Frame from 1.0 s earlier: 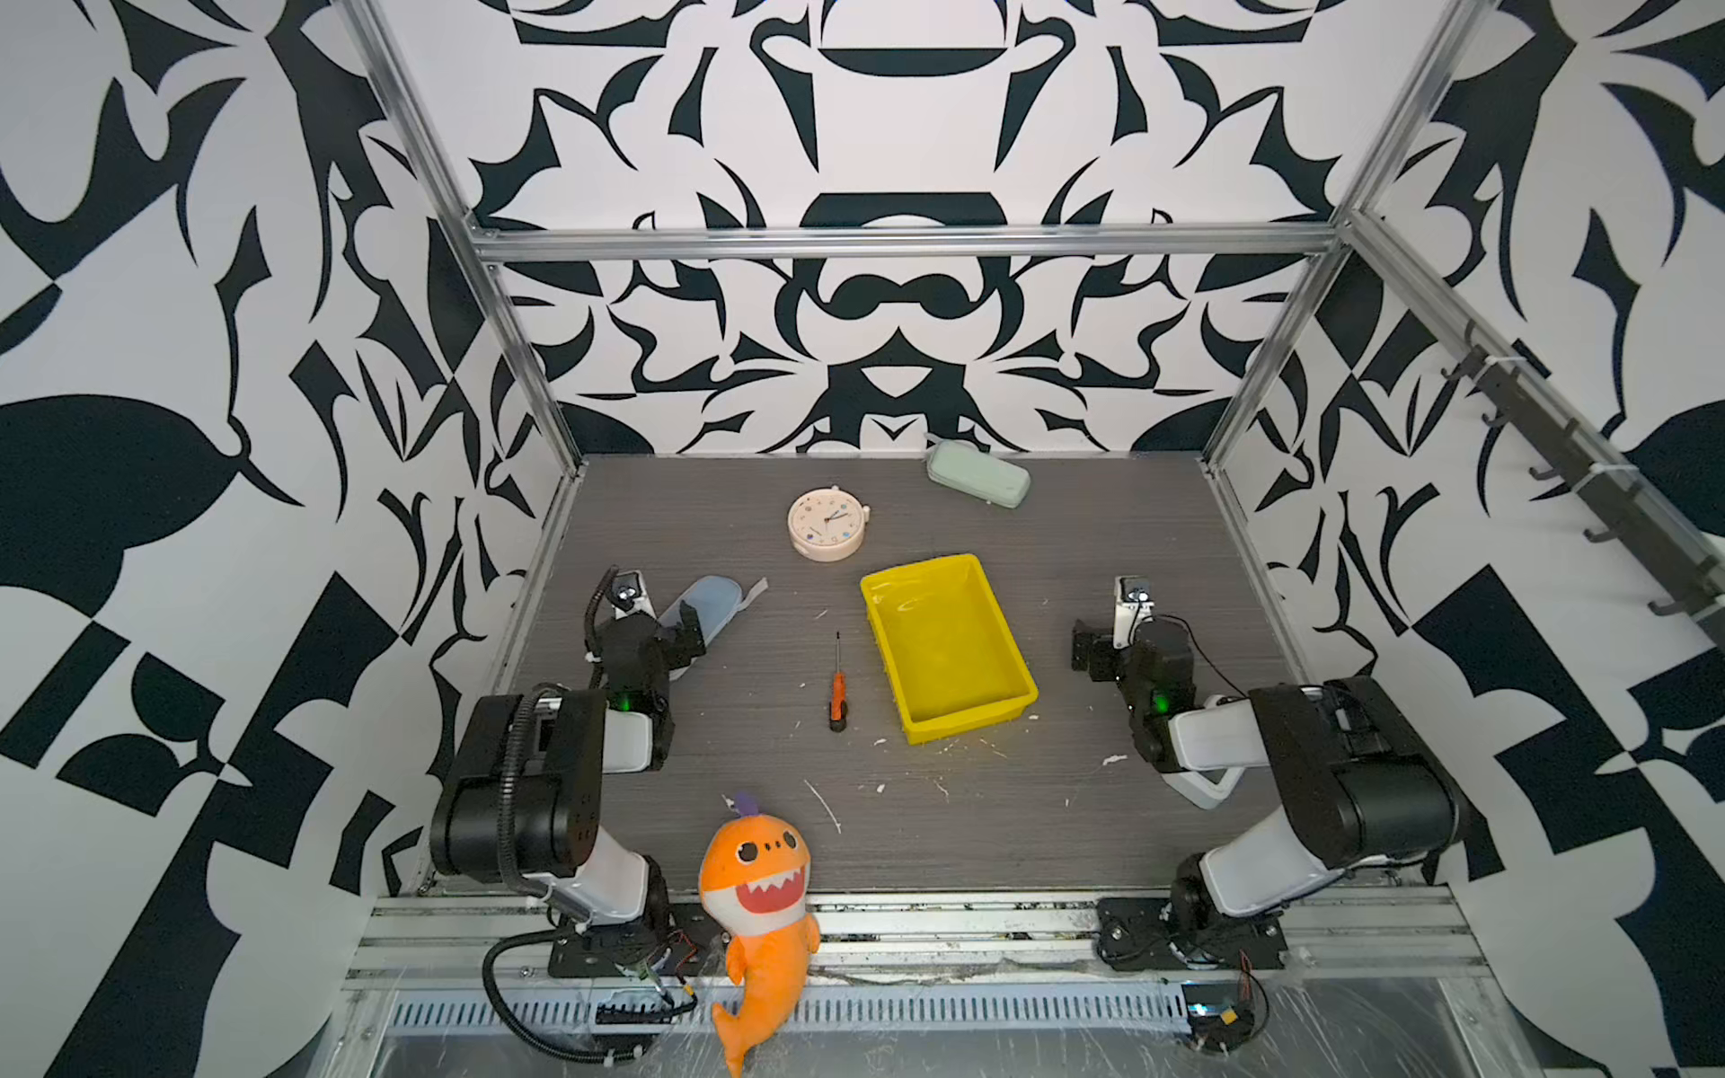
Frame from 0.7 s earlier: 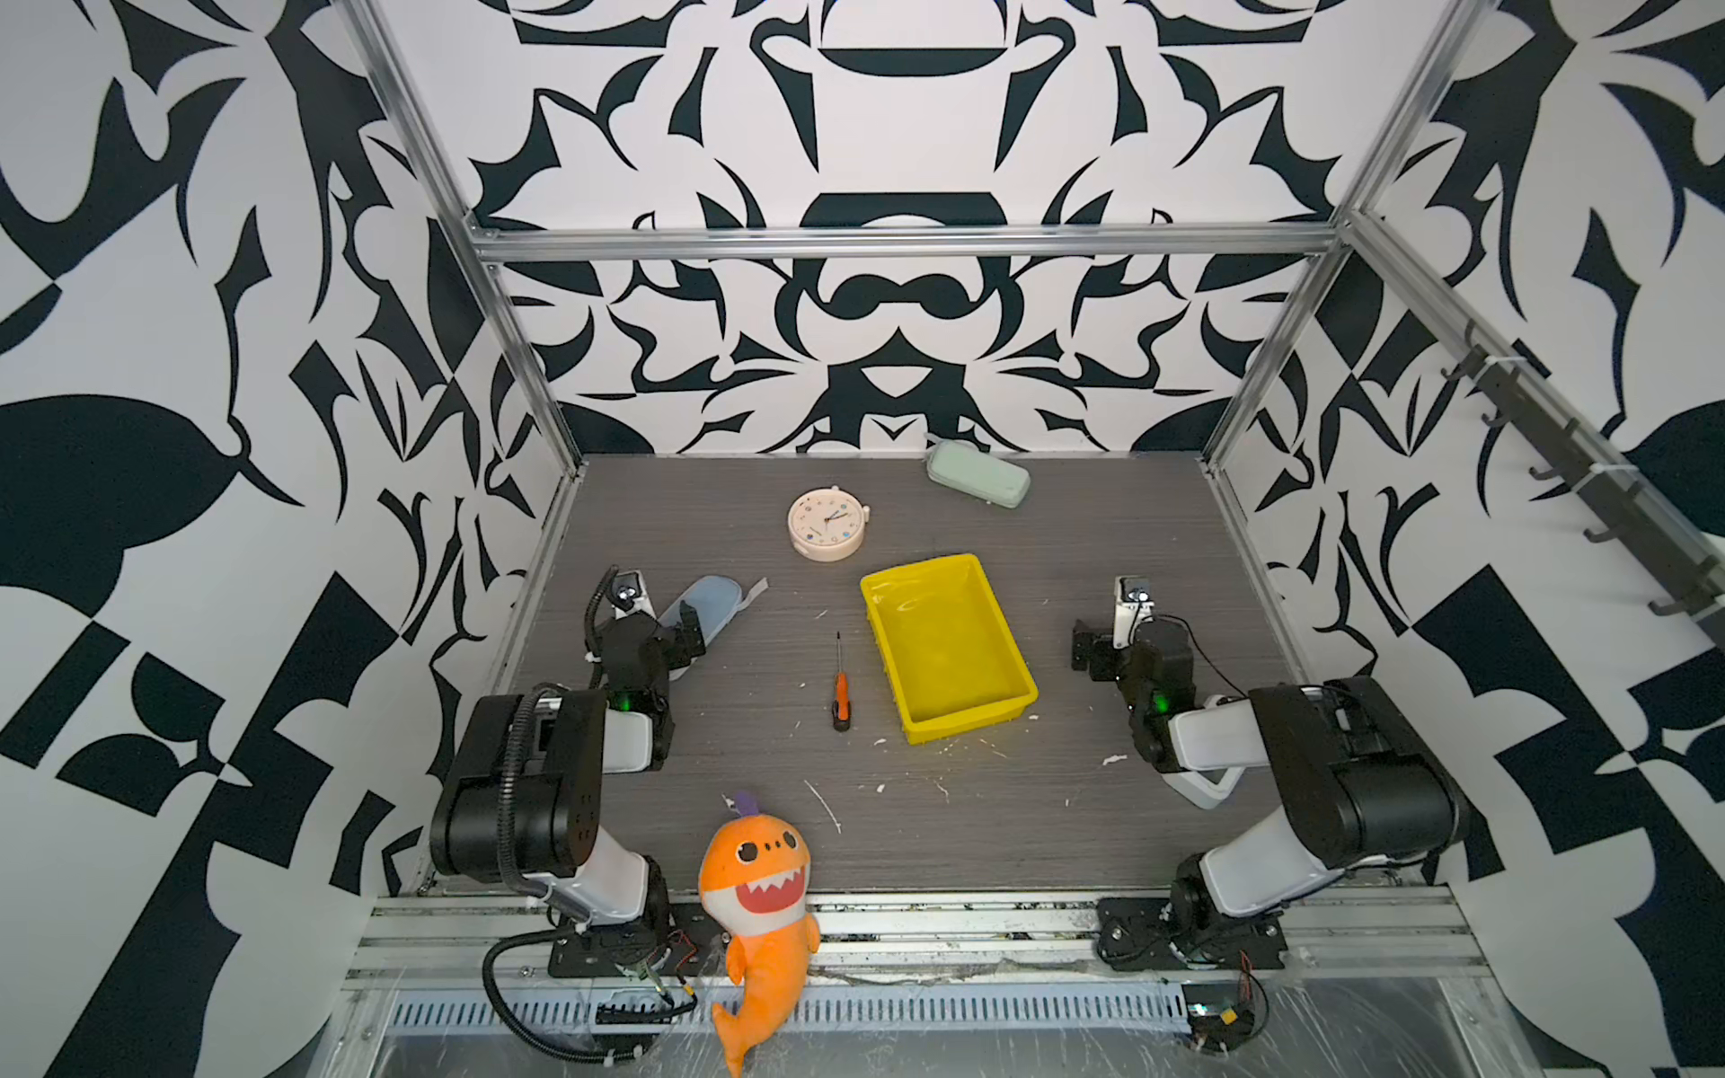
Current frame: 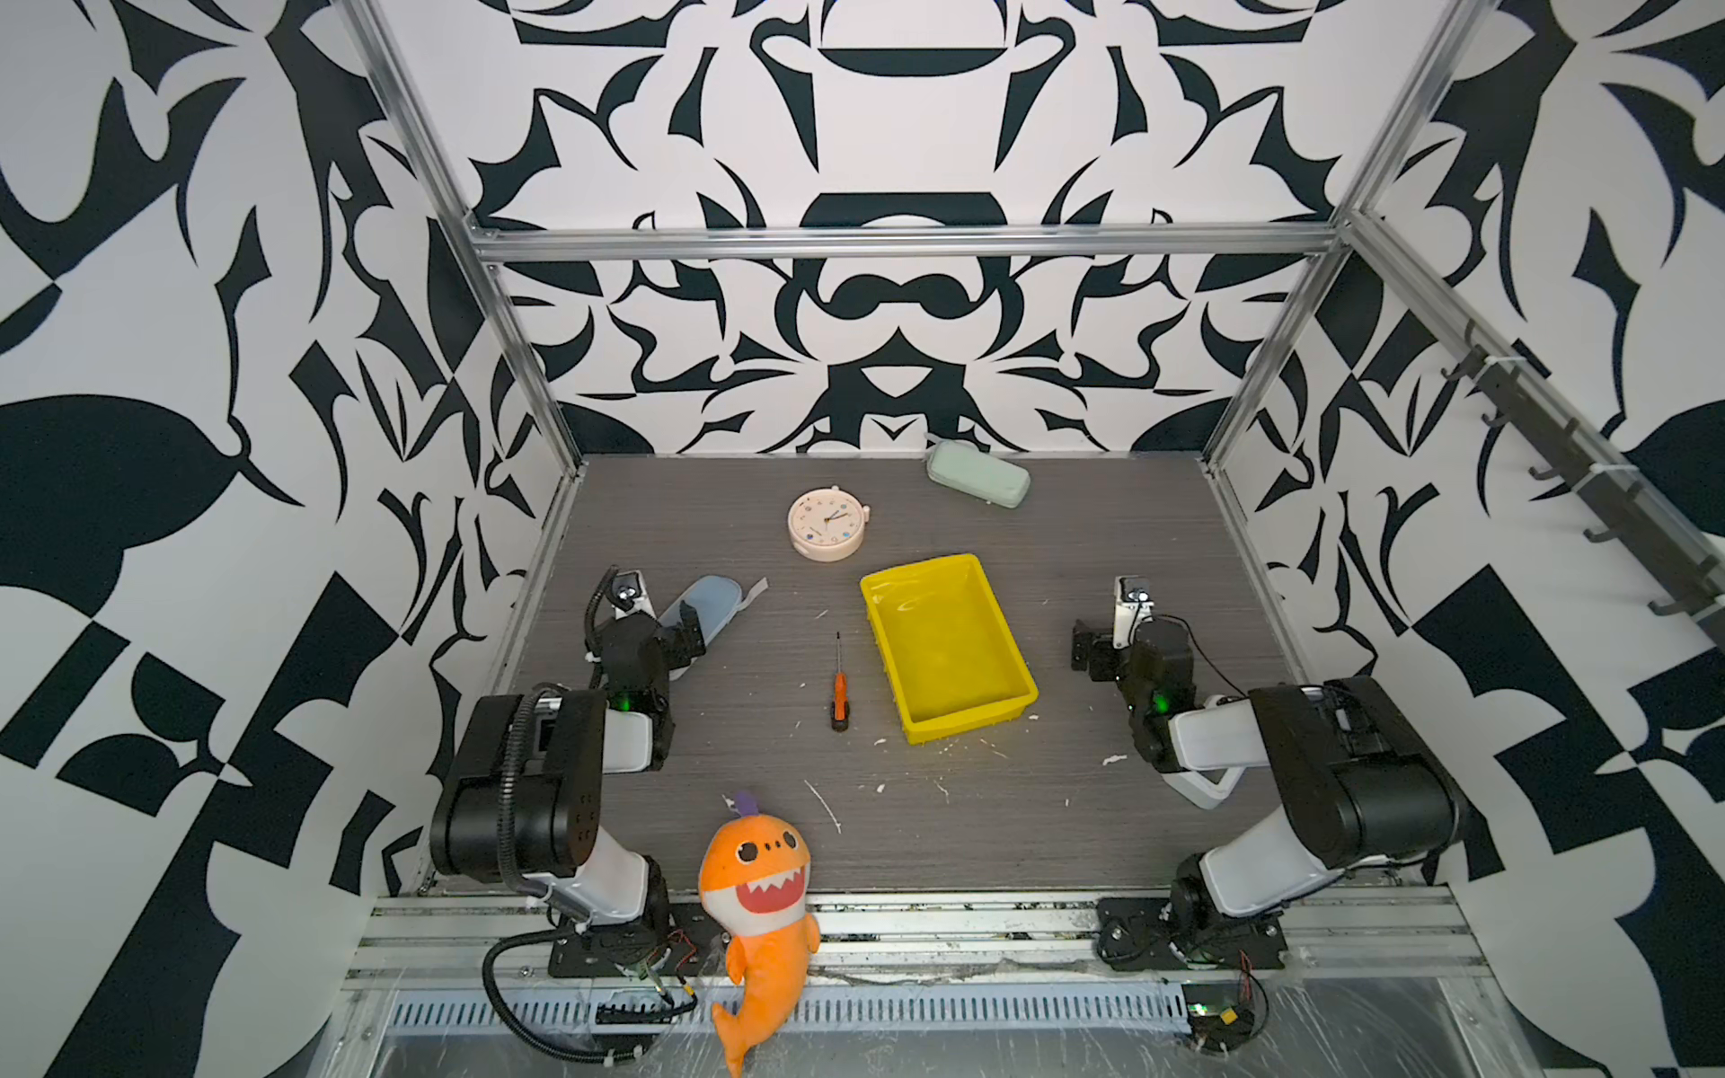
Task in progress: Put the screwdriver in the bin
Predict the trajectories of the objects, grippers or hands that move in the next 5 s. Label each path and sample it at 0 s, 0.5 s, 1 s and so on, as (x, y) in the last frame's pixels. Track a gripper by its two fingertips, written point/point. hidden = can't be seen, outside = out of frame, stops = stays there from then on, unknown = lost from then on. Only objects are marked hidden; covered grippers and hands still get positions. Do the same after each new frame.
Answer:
left gripper: (609, 617)/(685, 609) (609, 617)/(685, 609) (625, 606)/(701, 601) (729, 533)/(787, 528) (718, 573)/(755, 601) (754, 639)/(788, 667) (823, 676)/(865, 693) (831, 691)/(865, 698) (832, 696)/(858, 701) (833, 695)/(852, 697) (862, 672)/(881, 674)
right gripper: (1081, 628)/(1154, 625) (1081, 628)/(1154, 625) (1075, 596)/(1154, 593) (1040, 603)/(1098, 603) (1063, 631)/(1112, 619) (1056, 626)/(1102, 615) (1053, 627)/(1099, 616) (1049, 620)/(1095, 609) (1053, 621)/(1098, 610) (1062, 628)/(1108, 617) (1065, 629)/(1111, 618)

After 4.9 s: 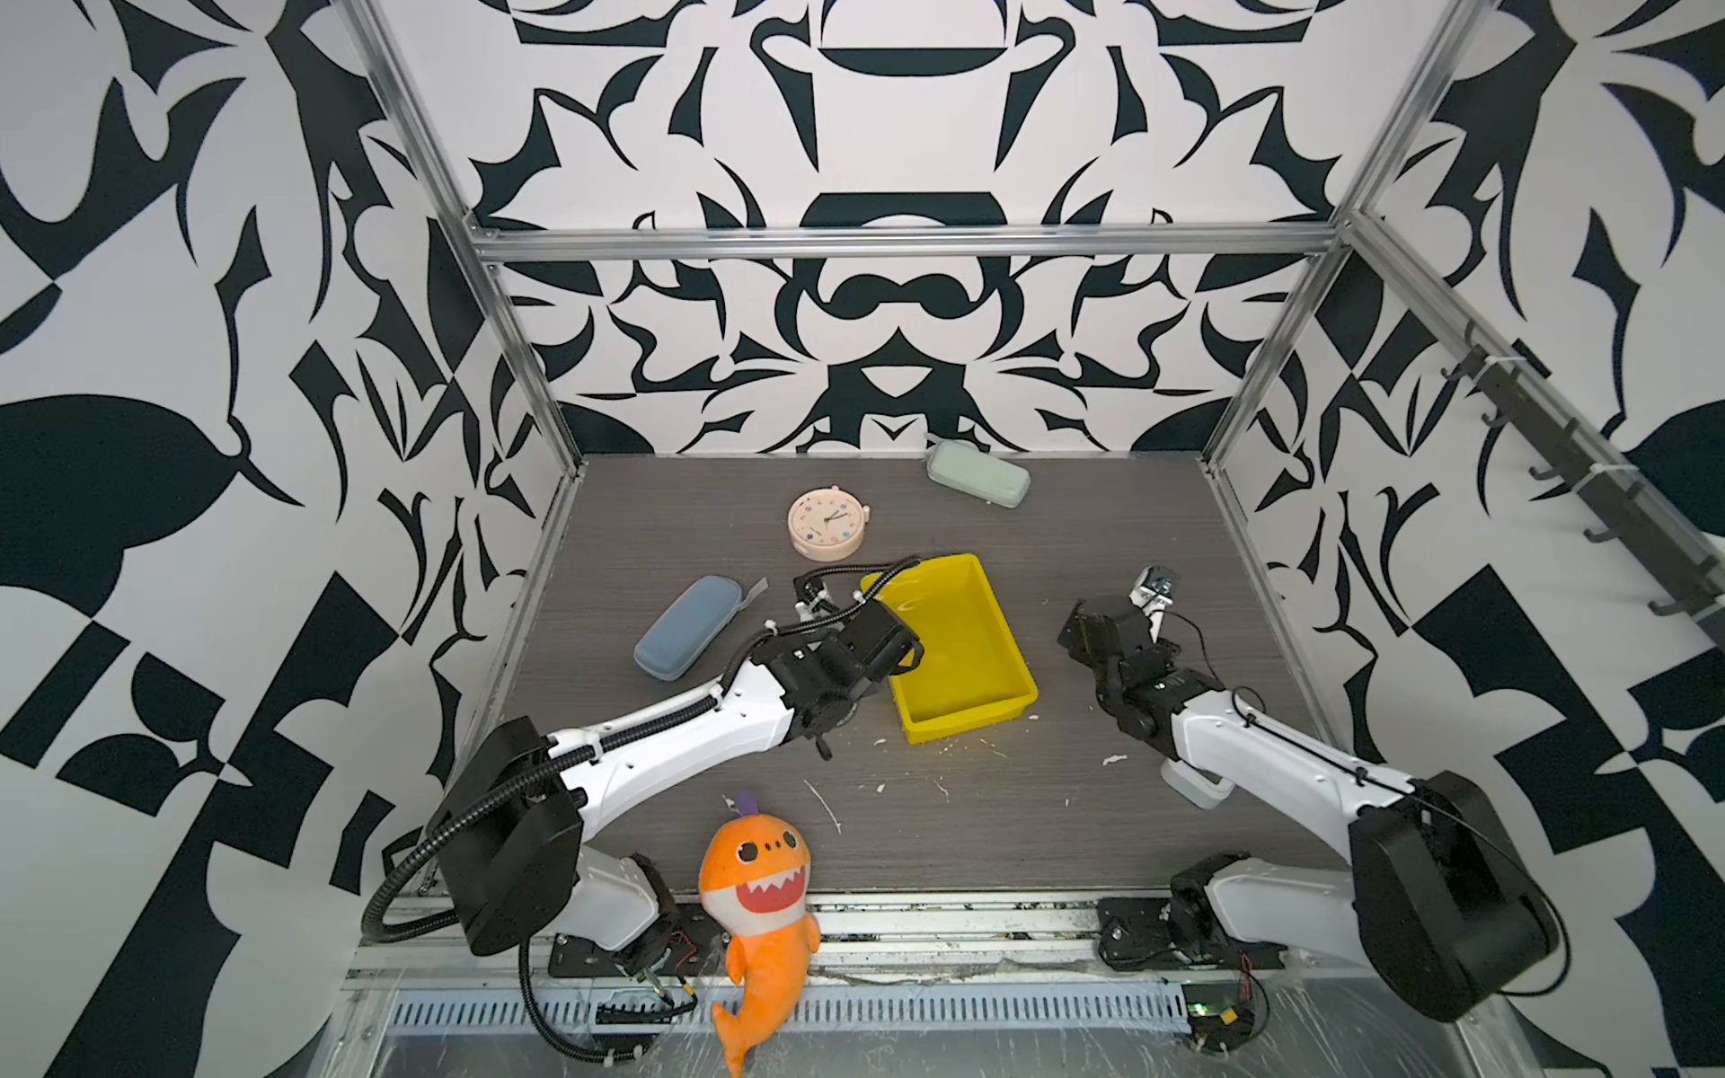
left gripper: (849, 674)/(868, 676) (916, 663)/(935, 666) (918, 663)/(940, 667) (909, 653)/(948, 663) (784, 671)/(824, 693) (736, 693)/(776, 719) (733, 698)/(778, 725) (703, 688)/(768, 708) (661, 674)/(753, 684) (616, 660)/(725, 660) (597, 647)/(692, 634)
right gripper: (1065, 628)/(1111, 617) (1067, 633)/(1113, 623) (1067, 633)/(1113, 623) (1066, 630)/(1112, 619) (1057, 630)/(1102, 619) (1060, 615)/(1123, 614) (1070, 629)/(1160, 630) stops

